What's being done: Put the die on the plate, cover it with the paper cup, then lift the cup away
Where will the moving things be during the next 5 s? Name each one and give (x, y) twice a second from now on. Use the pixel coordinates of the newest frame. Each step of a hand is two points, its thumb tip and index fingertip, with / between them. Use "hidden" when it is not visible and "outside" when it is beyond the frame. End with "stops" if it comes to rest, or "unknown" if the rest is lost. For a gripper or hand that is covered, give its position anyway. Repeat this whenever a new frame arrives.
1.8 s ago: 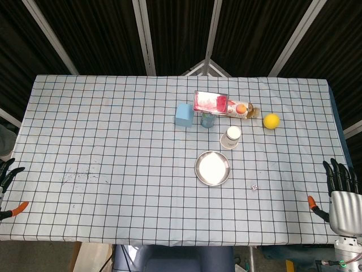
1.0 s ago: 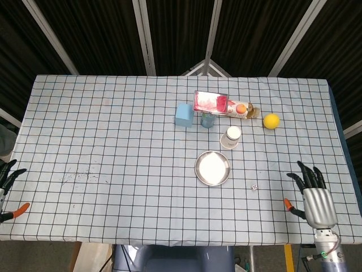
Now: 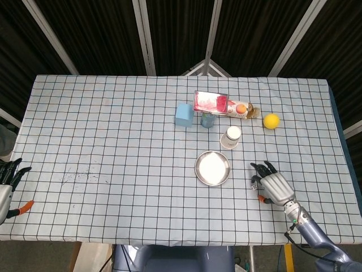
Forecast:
small white die: (255, 188) (254, 188) (254, 188) (254, 189) (254, 189) (255, 190) (244, 186) (223, 177) (210, 171) (204, 169) (204, 169)
right robot hand: (259, 196)/(252, 182) (258, 193)/(253, 184) (257, 192)/(253, 184) (256, 192)/(253, 184) (255, 192)/(253, 186) (256, 193)/(253, 187) (245, 190)/(243, 183) (224, 180)/(221, 174) (215, 175)/(209, 165) (215, 175)/(201, 151) (222, 166)/(211, 139)

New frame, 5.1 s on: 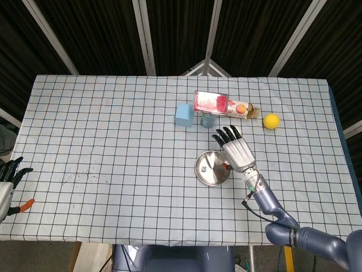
white paper cup: (231, 138) (231, 138) (231, 138) (231, 138) (231, 138) (231, 137) (231, 137) (235, 136) (244, 146) (232, 159) (219, 161)
right robot hand: (223, 164)/(213, 136) (233, 154)/(226, 130) (233, 147)/(228, 124) (232, 143)/(228, 124) (233, 143)/(230, 125) (235, 142)/(232, 125) (236, 142)/(233, 125) (240, 141)/(238, 125) (249, 151)/(246, 134) (238, 164)/(232, 146) (224, 167)/(217, 149)

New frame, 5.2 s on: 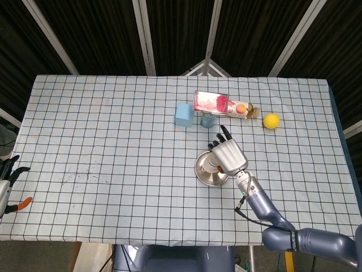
white paper cup: (213, 162) (212, 165) (214, 167) (216, 172) (211, 175) (204, 174) (209, 169) (215, 172) (212, 178) (208, 172) (212, 174)
round metal plate: (213, 168) (213, 168) (213, 168) (215, 171) (213, 172) (207, 173) (210, 171) (215, 173) (213, 177) (209, 175) (213, 175)
right robot hand: (218, 168)/(210, 150) (217, 170)/(208, 154) (219, 172)/(211, 155) (222, 177)/(212, 160) (215, 180)/(206, 164) (208, 179)/(199, 163) (214, 174)/(205, 158) (220, 177)/(211, 161) (217, 183)/(206, 167) (212, 179)/(204, 163) (217, 180)/(208, 164)

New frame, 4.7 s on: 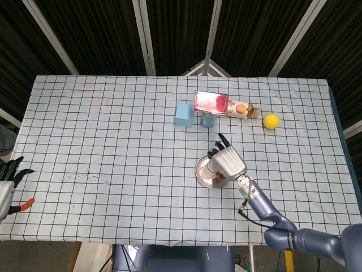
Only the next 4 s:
white paper cup: (212, 168) (213, 178) (200, 169) (211, 177) (195, 176) (227, 158) (248, 151) (249, 155) (248, 155)
round metal plate: (213, 171) (214, 177) (204, 176) (213, 177) (205, 184) stops
right robot hand: (217, 174)/(210, 158) (217, 184)/(208, 168) (205, 175)/(198, 159) (215, 184)/(207, 168) (200, 182)/(192, 167) (232, 165)/(227, 150) (252, 158)/(249, 142) (256, 166)/(253, 141) (259, 172)/(257, 135)

